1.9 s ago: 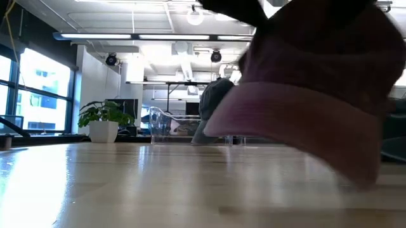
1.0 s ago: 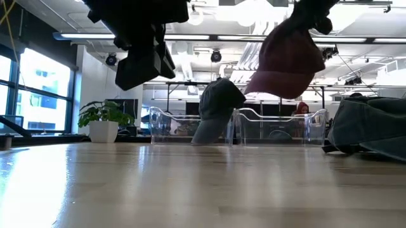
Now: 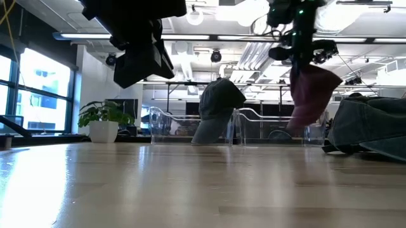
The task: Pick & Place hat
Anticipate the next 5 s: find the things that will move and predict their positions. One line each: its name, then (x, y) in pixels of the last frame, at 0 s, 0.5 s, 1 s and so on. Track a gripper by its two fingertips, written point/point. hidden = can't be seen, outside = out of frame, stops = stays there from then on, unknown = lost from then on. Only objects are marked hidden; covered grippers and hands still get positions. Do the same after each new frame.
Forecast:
maroon baseball cap: (312, 95) (296, 115) (308, 113) (313, 111) (313, 110) (313, 113) (324, 111) stops
clear plastic bin: (281, 128) (281, 128) (287, 128) (290, 128) (290, 128) (290, 128) (302, 129) stops
robot's left gripper: (172, 69)/(172, 75) (171, 70)/(172, 76) (171, 70)/(172, 76) (171, 70)/(172, 76) (171, 70)/(172, 77) (171, 71)/(172, 77) (170, 71)/(171, 77) (153, 62)/(154, 68) (149, 71)/(148, 77) (212, 88)/(206, 91) (206, 94)/(199, 97)
robot's right gripper: (297, 76)/(298, 76) (296, 96)/(297, 95) (305, 88)/(308, 87) (301, 79)/(310, 74) (276, 86)/(277, 86) (281, 125)/(281, 125) (296, 118)/(296, 118) (278, 68)/(278, 68) (298, 28)/(298, 28) (359, 66)/(352, 67) (373, 112)/(363, 118)

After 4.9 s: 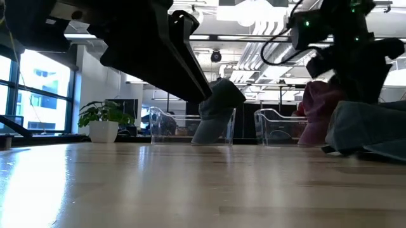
dark green baseball cap: (373, 130) (348, 130) (322, 129) (302, 129) (299, 129) (303, 130) (307, 130) (315, 133) (325, 131) (271, 98) (249, 82)
robot's left gripper: (207, 93)/(201, 96) (192, 94)/(189, 100) (203, 55)/(203, 60) (260, 63)/(262, 64) (263, 57)/(265, 58) (263, 85)/(266, 85) (282, 61)/(282, 62) (271, 121)/(275, 120) (277, 114)/(276, 112) (250, 49)/(250, 49) (243, 32)/(243, 32)
robot's right gripper: (373, 110)/(362, 113) (343, 87)/(341, 91) (276, 74)/(276, 77) (288, 86)/(285, 98) (294, 63)/(288, 73) (319, 102)/(310, 108) (314, 91)/(310, 93) (336, 55)/(336, 56) (351, 42)/(350, 42) (338, 26)/(338, 27) (328, 24)/(327, 25)

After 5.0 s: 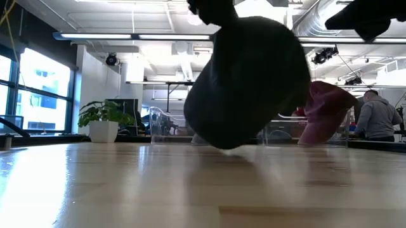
dark green baseball cap: (249, 82) (223, 113) (191, 135) (181, 142) (180, 144) (162, 142) (145, 141) (154, 135) (159, 133) (163, 126) (164, 96)
robot's left gripper: (243, 32)/(243, 32) (212, 64)/(212, 64) (128, 127)/(111, 127) (155, 81)/(142, 81) (126, 138)/(122, 140) (136, 117)/(133, 119) (98, 156)/(93, 160) (114, 109)/(110, 110) (172, 95)/(166, 96) (181, 151)/(175, 162) (162, 121)/(159, 122)
robot's right gripper: (328, 24)/(327, 25) (300, 44)/(288, 49) (262, 72)/(252, 74) (211, 89)/(210, 92) (270, 149)/(270, 149) (215, 95)/(214, 95) (188, 155)/(188, 154) (217, 147)/(217, 147) (257, 71)/(252, 73) (309, 22)/(297, 29) (291, 32)/(282, 39)

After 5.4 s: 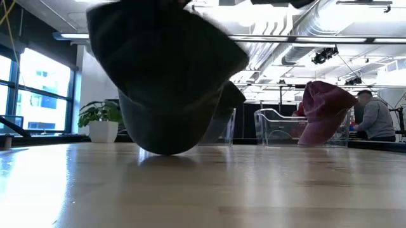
dark green baseball cap: (165, 73) (180, 67) (184, 63) (155, 79) (162, 85) (175, 94) (188, 102) (199, 108) (199, 109) (198, 108) (202, 106)
robot's left gripper: (158, 29)/(156, 28) (169, 12)/(168, 11) (170, 1)/outside (145, 2)/outside (102, 30)/(99, 33) (104, 37)/(104, 40) (110, 20)/(113, 23) (115, 27)/(119, 29) (141, 71)/(142, 71) (164, 84)/(164, 84) (173, 97)/(173, 97)
robot's right gripper: outside/(252, 3) (248, 14)/(227, 27) (224, 10)/(223, 11) (184, 34)/(184, 35) (171, 29)/(171, 29) (186, 18)/(186, 18) (190, 62)/(190, 62) (199, 81)/(199, 81) (201, 81)/(202, 81) (226, 63)/(232, 65) (220, 82)/(225, 91)

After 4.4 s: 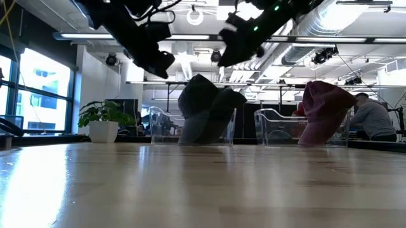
dark green baseball cap: (197, 108) (201, 106) (206, 104) (204, 107) stops
robot's left gripper: (167, 78)/(167, 78) (169, 96)/(169, 96) (191, 94)/(191, 94) (198, 87)/(198, 87) (182, 93)/(182, 93) (209, 81)/(209, 81) (192, 57)/(192, 57) (65, 41)/(65, 41) outside (83, 77)/(83, 77) outside
robot's right gripper: (219, 66)/(223, 66) (225, 82)/(232, 91) (214, 65)/(214, 67) (218, 76)/(222, 80) (235, 51)/(241, 56) (247, 24)/(250, 29) (262, 35)/(265, 37) (268, 70)/(262, 72) (267, 19)/(261, 29) (271, 3)/(264, 16) (275, 9)/(268, 20)

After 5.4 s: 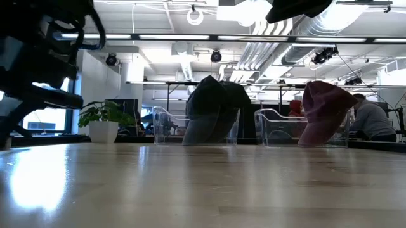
maroon baseball cap: hidden (141, 95) (190, 127) (180, 138) (186, 139) (208, 139) stops
robot's left gripper: outside (157, 49)/(157, 49) (165, 103)/(165, 103) (113, 114)/(93, 115) (127, 134)/(121, 138) (153, 91)/(150, 88) (170, 148)/(173, 152) (173, 124)/(176, 128) (195, 149)/(198, 154) (196, 152)/(198, 157) (196, 153)/(198, 158)
robot's right gripper: (275, 10)/(268, 21) (279, 17)/(271, 26) (289, 29)/(282, 37) (220, 71)/(219, 76) (236, 145)/(237, 143) (230, 114)/(230, 114) (251, 160)/(251, 160) (249, 115)/(248, 115) (224, 128)/(225, 127) (216, 149)/(217, 146) (226, 135)/(227, 134)

